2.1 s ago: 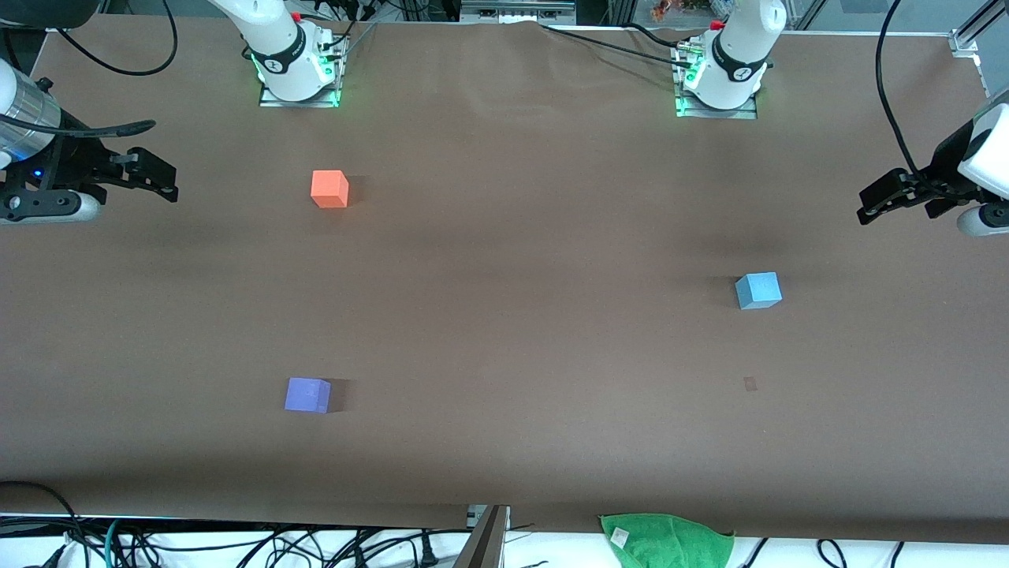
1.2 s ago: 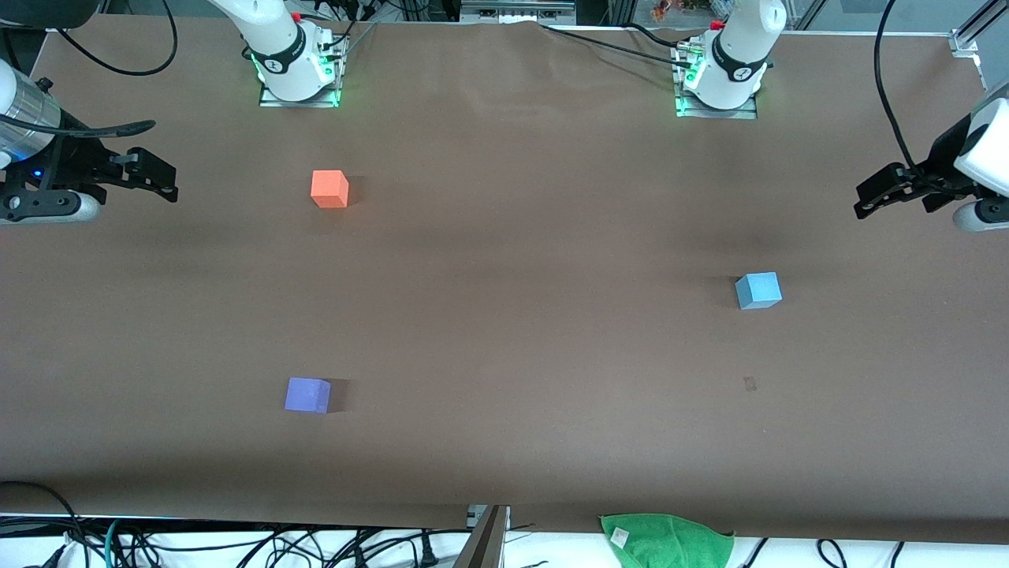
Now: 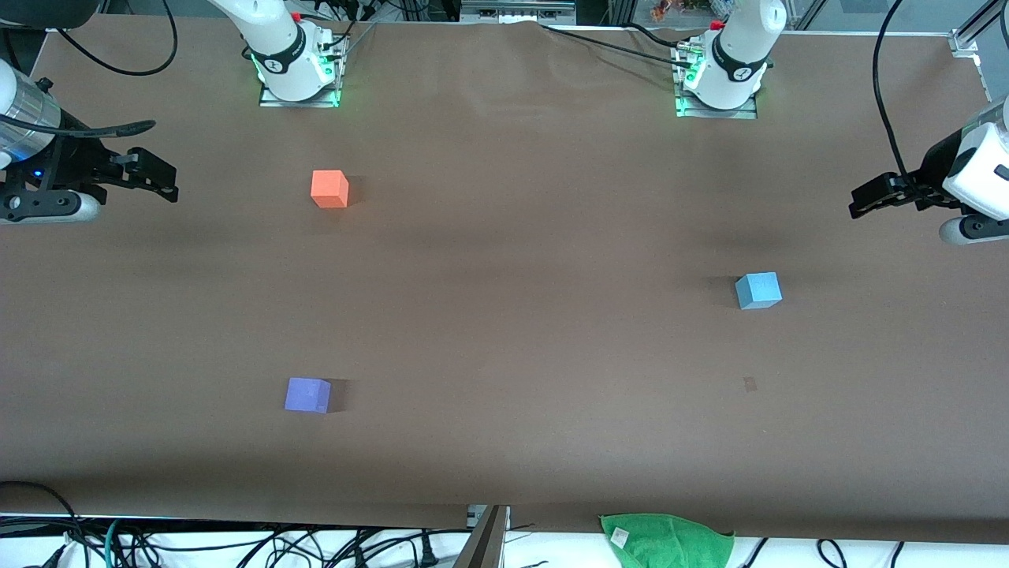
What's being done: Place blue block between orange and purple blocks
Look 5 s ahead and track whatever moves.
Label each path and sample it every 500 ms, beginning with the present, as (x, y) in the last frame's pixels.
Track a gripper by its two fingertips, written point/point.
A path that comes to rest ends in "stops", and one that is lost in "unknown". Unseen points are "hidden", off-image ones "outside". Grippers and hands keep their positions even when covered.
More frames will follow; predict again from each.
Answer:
blue block: (758, 290) (758, 290) (758, 290) (758, 290) (758, 290) (758, 290) (758, 290) (758, 291) (725, 289) (663, 284) hidden
robot's left gripper: (854, 212)/(914, 204) (853, 212)/(913, 204) (839, 226)/(896, 219) (785, 276)/(833, 270) (752, 297)/(794, 293) (750, 294)/(793, 292) (743, 290)/(784, 288) (743, 288)/(774, 287) (739, 293)/(765, 290) (657, 282)/(684, 272) (553, 259)/(575, 243)

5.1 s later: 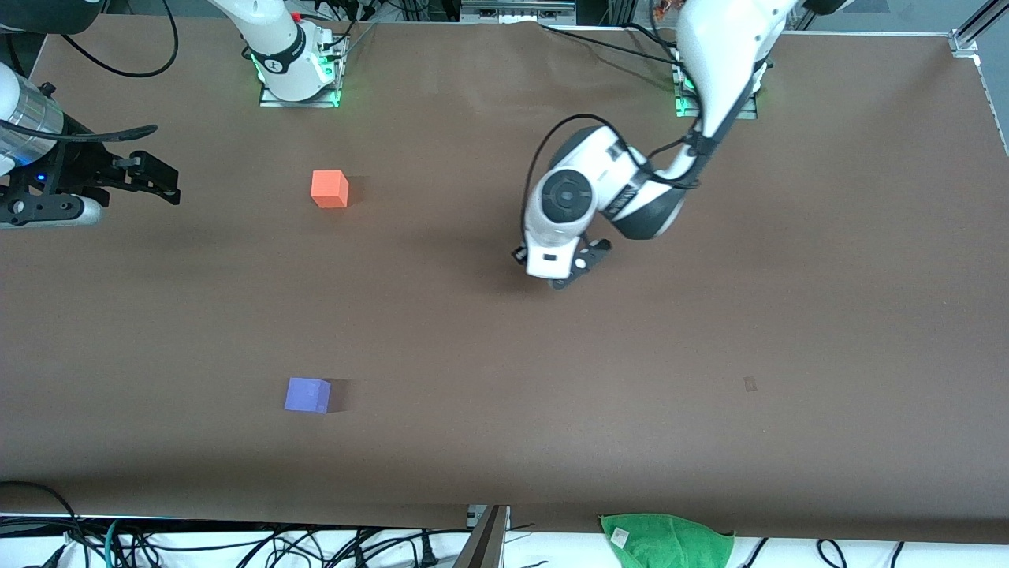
robot's left gripper: (532, 254)/(553, 237) (473, 244)/(492, 227) (472, 252)/(490, 235) (472, 253)/(489, 236) (460, 238)/(483, 229) (448, 220)/(480, 216) (458, 230)/(499, 222) (581, 279)/(627, 258) (762, 308)/(815, 293) (840, 247)/(898, 240) (835, 232)/(893, 230)
robot's right gripper: (110, 200)/(174, 198) (110, 201)/(175, 198) (114, 202)/(177, 200) (125, 211)/(187, 208) (132, 214)/(194, 211) (137, 217)/(198, 214) (137, 217)/(198, 214) (144, 219)/(205, 215) (191, 223)/(251, 213) (286, 230)/(343, 221) (357, 249)/(410, 241)

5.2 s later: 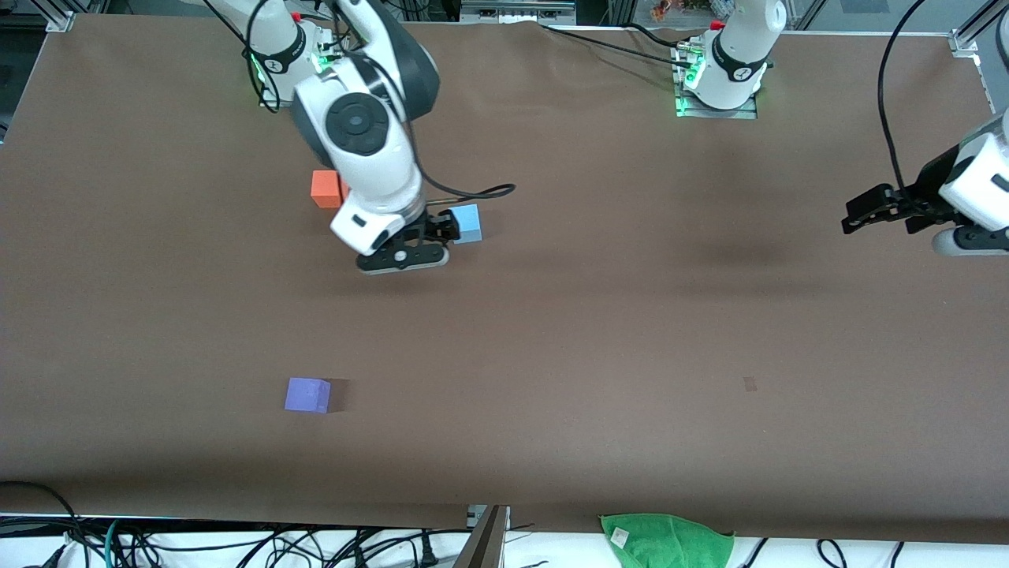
blue block: (465, 224) (465, 224) (465, 224) (465, 224) (465, 224) (465, 224) (458, 235) (408, 263) (350, 282) (329, 283) (323, 282)
robot's left gripper: (845, 228)/(904, 227) (855, 233)/(913, 231) (865, 236)/(920, 233) (869, 240)/(925, 235) (871, 243)/(927, 237) (873, 242)/(929, 233) (869, 242)/(924, 233) (863, 242)/(919, 233) stops
robot's right gripper: (390, 252)/(440, 246) (427, 239)/(471, 238) (448, 220)/(489, 219) (444, 219)/(484, 215) (442, 223)/(482, 217) (446, 226)/(483, 220) (451, 234)/(476, 230) (394, 265)/(420, 263) (326, 284)/(354, 284) (313, 282)/(341, 283) (303, 284)/(330, 285)

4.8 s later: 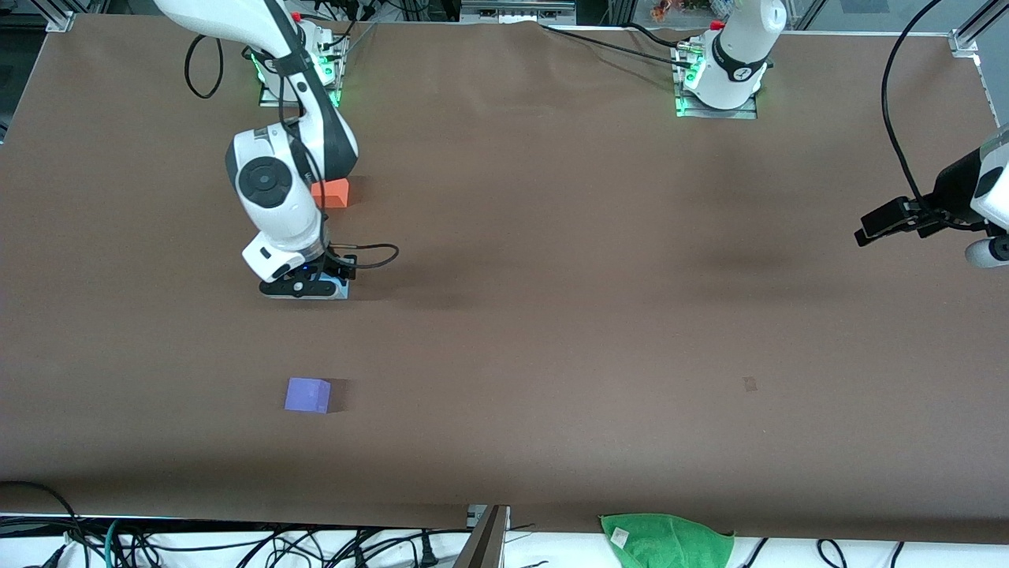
robot's right gripper: (313, 281)/(341, 282) (296, 284)/(323, 286) (302, 282)/(328, 284) (304, 281)/(330, 284) (300, 282)/(334, 285) (285, 289)/(329, 289) (232, 282)/(285, 278) (181, 253)/(240, 246) (135, 218)/(195, 213) (106, 189)/(166, 183) (82, 178)/(148, 173)

